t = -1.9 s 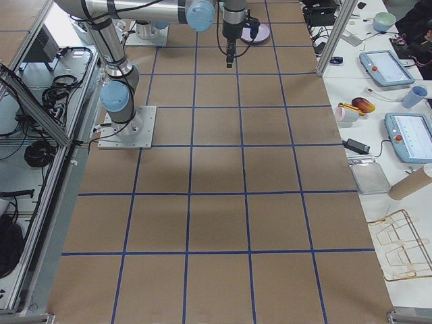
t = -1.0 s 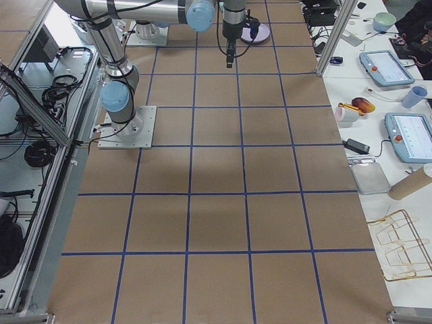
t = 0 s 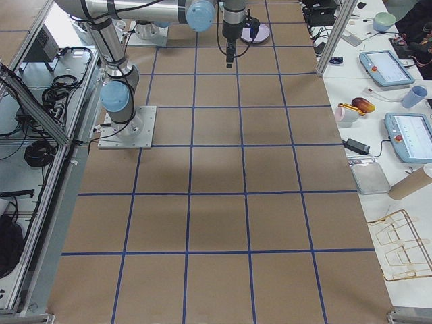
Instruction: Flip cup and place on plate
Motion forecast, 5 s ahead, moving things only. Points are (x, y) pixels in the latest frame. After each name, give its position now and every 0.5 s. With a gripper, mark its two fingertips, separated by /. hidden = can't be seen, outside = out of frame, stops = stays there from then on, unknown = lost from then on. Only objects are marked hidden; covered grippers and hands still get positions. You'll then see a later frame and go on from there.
light blue cup: hidden hidden hidden hidden hidden hidden hidden hidden (261, 7) (261, 14) (260, 19)
robot's left gripper: outside (219, 0)/outside (220, 2)/(222, 1) outside outside outside outside (252, 0)/(252, 1) (254, 12)/(254, 13) (253, 21)/(253, 21) (252, 24)/(252, 25)

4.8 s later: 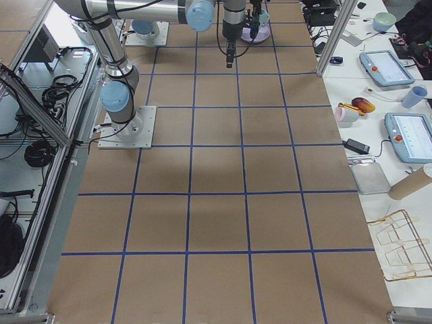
robot's left gripper: (253, 23)/(252, 24) (250, 26)/(250, 27) (251, 24)/(250, 27) (250, 15)/(249, 22) (248, 1)/(249, 8) outside outside outside outside stops

